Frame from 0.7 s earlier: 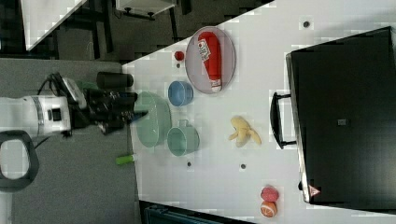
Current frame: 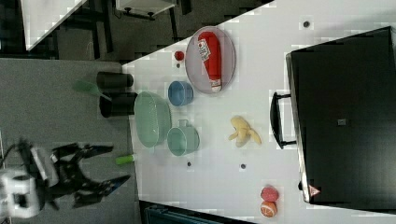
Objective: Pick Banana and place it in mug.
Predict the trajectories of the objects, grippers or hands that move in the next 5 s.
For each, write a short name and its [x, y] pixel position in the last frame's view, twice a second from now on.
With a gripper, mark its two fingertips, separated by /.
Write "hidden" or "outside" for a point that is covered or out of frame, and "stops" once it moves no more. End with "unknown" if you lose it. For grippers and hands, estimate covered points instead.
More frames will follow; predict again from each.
yellow peeled toy banana: [244, 131] [244, 131] [244, 131] [244, 131] [243, 131] [240, 128] [221, 127] [188, 131] [162, 139] [142, 146] [147, 143]
black robot gripper: [113, 149]/[130, 177] [178, 132]/[193, 154] [204, 126]/[220, 142] [220, 125]/[236, 138] [238, 126]/[253, 137] [237, 125]/[249, 134] [217, 126]/[230, 132] [182, 133]/[196, 139] [157, 141]/[171, 148] [138, 147]/[151, 154] [142, 143]/[155, 150]

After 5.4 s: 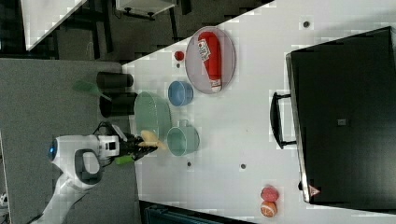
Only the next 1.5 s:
yellow peeled toy banana: [151, 141] [163, 141] [176, 142] [183, 142]
black robot gripper: [145, 140]/[158, 147] [154, 137]/[166, 148] [163, 135]/[174, 149] [168, 134]/[179, 150]

